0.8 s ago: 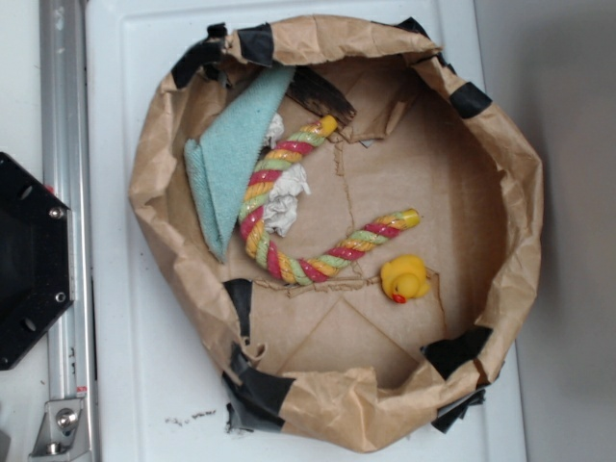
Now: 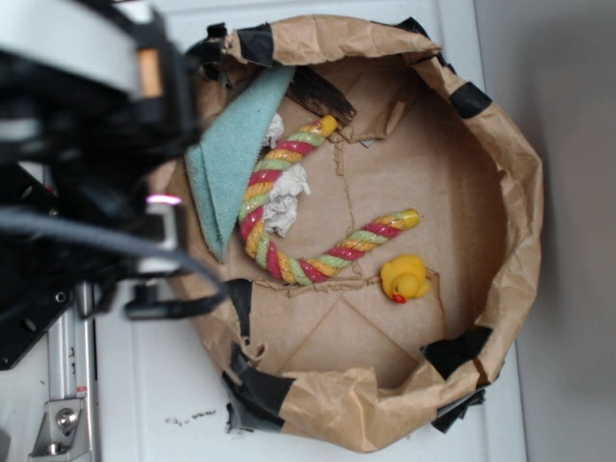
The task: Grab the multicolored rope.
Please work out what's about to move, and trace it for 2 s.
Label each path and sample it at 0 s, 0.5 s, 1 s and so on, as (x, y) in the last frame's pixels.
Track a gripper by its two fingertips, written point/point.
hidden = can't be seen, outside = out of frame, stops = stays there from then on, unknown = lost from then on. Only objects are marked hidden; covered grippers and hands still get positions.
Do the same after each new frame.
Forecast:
robot gripper: (101, 144)/(173, 144) (233, 156)/(304, 161) (284, 163)/(357, 173) (311, 175)/(381, 183) (353, 194)/(422, 201)

